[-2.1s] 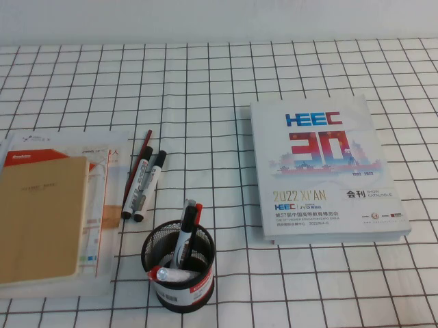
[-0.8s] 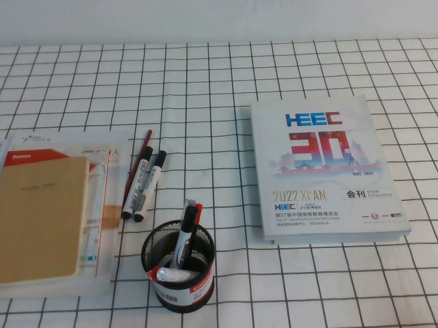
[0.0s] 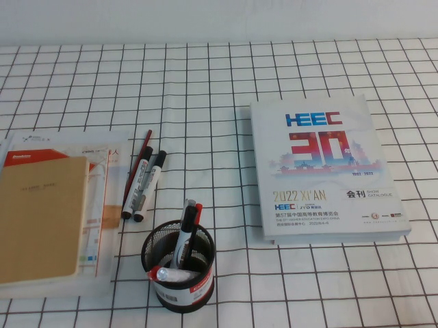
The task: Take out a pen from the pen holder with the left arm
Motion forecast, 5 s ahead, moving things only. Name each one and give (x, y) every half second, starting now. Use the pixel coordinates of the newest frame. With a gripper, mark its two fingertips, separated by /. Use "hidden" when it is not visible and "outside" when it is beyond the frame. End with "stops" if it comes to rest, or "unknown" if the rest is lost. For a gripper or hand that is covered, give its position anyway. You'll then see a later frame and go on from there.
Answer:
black robot gripper: outside outside outside outside (70, 242)/(79, 249) (89, 251)/(96, 259) (120, 267)/(126, 275) (113, 260)/(132, 288) (112, 250)/(139, 292) (121, 250)/(145, 291) (134, 255)/(153, 297)

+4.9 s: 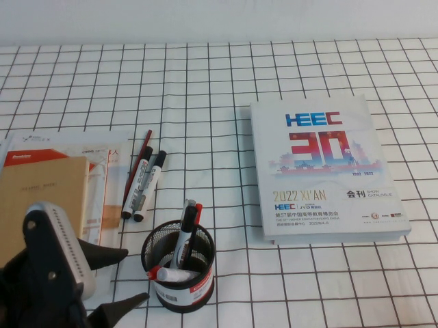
red pen: (171, 279) (171, 279) (171, 279) (171, 279) (171, 279) (172, 279) (173, 273) (175, 250) (173, 217) (160, 165) (130, 111)
black robot gripper: (128, 252)/(149, 295) (147, 257)/(165, 298) (153, 249)/(171, 288) (164, 255)/(179, 291) (163, 260)/(175, 286) (162, 263)/(171, 285) (162, 260)/(168, 278) (163, 237)/(169, 253) (162, 203)/(169, 215) (150, 150)/(156, 160) (125, 95)/(128, 104)

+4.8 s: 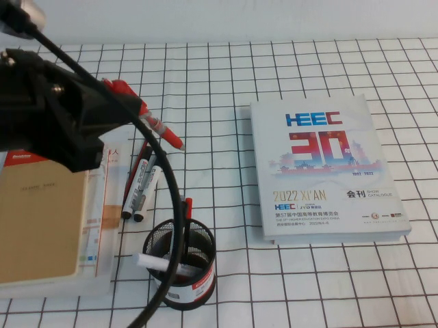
red pen: (144, 114) (108, 107) (122, 120) (137, 136) (152, 164) (160, 172) (168, 165) (171, 166) stops
black robot gripper: (139, 99)/(142, 107) (105, 90)/(107, 99) (122, 100)/(119, 105) (141, 114)/(134, 115) (159, 141)/(151, 142) (167, 150)/(159, 151) (176, 144)/(169, 144) (180, 146)/(170, 145) (172, 141)/(159, 139) (149, 146)/(138, 146) (89, 193)/(84, 201)

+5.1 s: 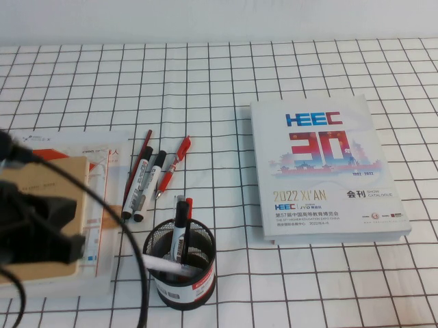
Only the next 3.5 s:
black robot gripper: (75, 202)/(73, 212) (63, 215)/(61, 224) outside outside outside outside outside outside

